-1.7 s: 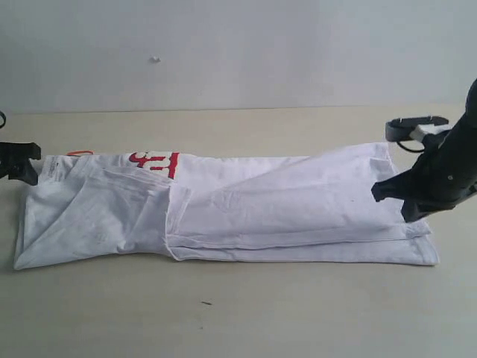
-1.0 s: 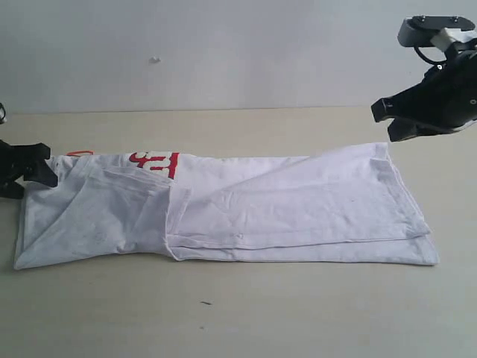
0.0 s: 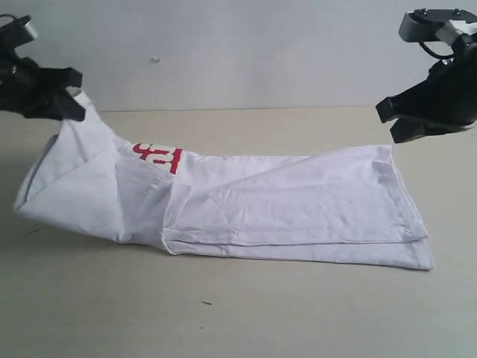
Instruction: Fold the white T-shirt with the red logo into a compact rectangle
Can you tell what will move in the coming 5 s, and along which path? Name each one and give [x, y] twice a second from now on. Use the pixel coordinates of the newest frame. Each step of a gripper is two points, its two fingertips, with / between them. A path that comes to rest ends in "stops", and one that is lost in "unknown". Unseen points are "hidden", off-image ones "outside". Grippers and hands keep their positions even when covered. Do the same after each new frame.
white T-shirt with red logo: [222, 200] [283, 197] [311, 208] [313, 216] [323, 205] [339, 186] [356, 167] [364, 165] [367, 175] stops
robot's left gripper: [79, 115]/[85, 114] [265, 65]/[272, 65] [327, 97]/[365, 105] [244, 69]/[270, 77] [195, 72]/[213, 78] [156, 99]/[156, 99] [163, 85]/[164, 85] [163, 82]/[164, 82] [134, 53]/[134, 53] outside outside
robot's right gripper: [393, 140]/[393, 140] [445, 28]/[471, 27] [448, 36]/[474, 35] [386, 154]/[425, 153] [367, 194]/[399, 195] [374, 172]/[375, 172] [393, 71]/[396, 70] [427, 94]/[439, 90] [374, 144]/[374, 144] [386, 41]/[387, 41] [394, 22]/[394, 22]

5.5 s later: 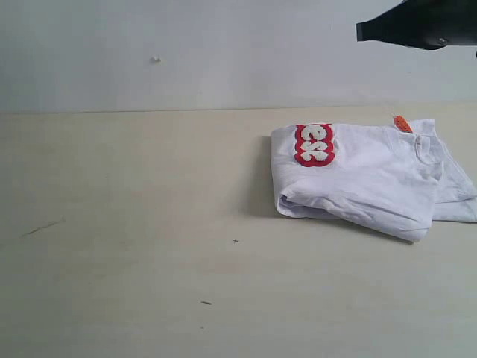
robot's right gripper: [394, 22]/[394, 22] [394, 22]/[394, 22] [394, 22]/[394, 22] [394, 22]/[394, 22] [394, 22]/[394, 22] [394, 22]/[394, 22] [394, 22]/[394, 22] [394, 22]/[394, 22] [452, 32]/[452, 32] [410, 109]/[410, 109] [292, 120]/[292, 120]

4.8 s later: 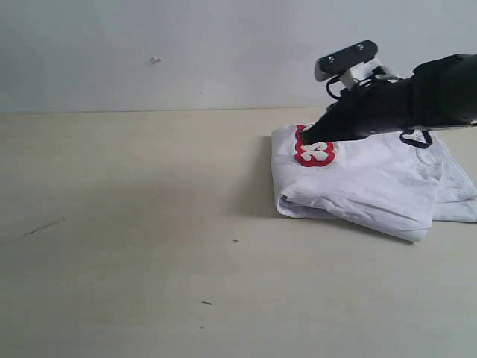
white T-shirt with red logo: [367, 175] [367, 175] [366, 176] [327, 187] [276, 207] [232, 230] [232, 230] [232, 230] [232, 230] [229, 232] [227, 234]
robot's right gripper: [323, 125]/[324, 124] [383, 129]/[383, 129] [337, 162]/[337, 162] [290, 188]/[290, 188] [192, 236]/[192, 235] [175, 200]/[184, 197] [285, 141]/[325, 134] [273, 197]/[306, 193] [268, 203]/[299, 200] [271, 212]/[286, 209] [277, 200]/[282, 198]

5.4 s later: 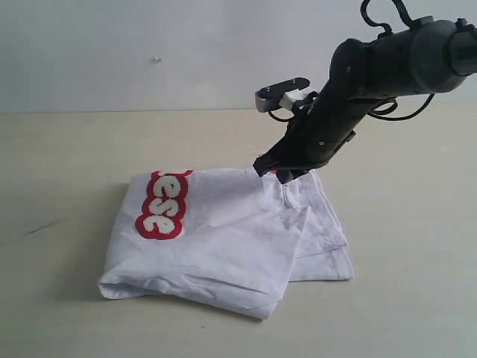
white T-shirt with red logo: [224, 236] [224, 236] [224, 236] [232, 222] [288, 175] [352, 178] [350, 183] [347, 186] [347, 186] [355, 188] [392, 193]
robot's right gripper: [278, 182]/[288, 178] [264, 188]/[293, 179] [270, 197]/[282, 193] [270, 139]/[274, 138] [312, 59]/[315, 57] [382, 88]/[386, 84] [362, 128]/[390, 114] [389, 167]/[427, 167] [372, 183]/[406, 189] [380, 178]/[383, 178] [394, 111]/[398, 111]

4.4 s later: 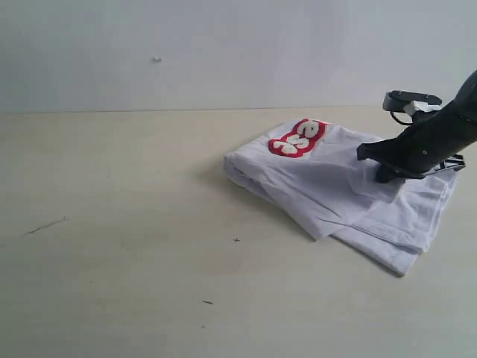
white T-shirt with red logo: [347, 186] [384, 192] [421, 198] [476, 215] [476, 219] [434, 220] [372, 222] [318, 223] [314, 217] [303, 199] [306, 203]
robot's right gripper: [379, 179]/[384, 179] [389, 128]/[392, 128] outside outside outside [451, 212]/[451, 212] [315, 211]/[315, 211] [323, 172]/[353, 160] [346, 199]/[352, 191] [306, 107]/[307, 105] [340, 131]/[347, 119]

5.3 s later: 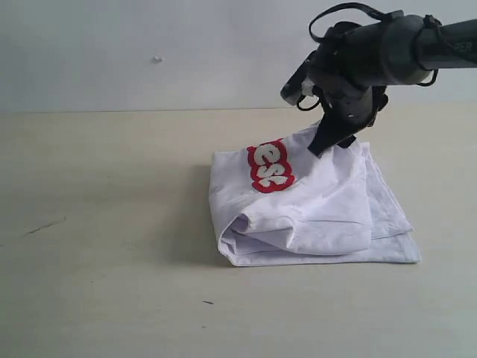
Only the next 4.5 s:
white T-shirt with red logo: [307, 203] [307, 202] [308, 202] [312, 201] [315, 201] [317, 206] [319, 210] stops
robot's right gripper: [345, 141]/[368, 117] [346, 188]/[376, 179] [337, 204]/[367, 197] [362, 184]/[364, 184] [395, 179]/[397, 179] [398, 184]/[423, 176] [379, 157]/[379, 157] [362, 156]/[362, 156] [307, 217]/[307, 217] [293, 177]/[294, 177]

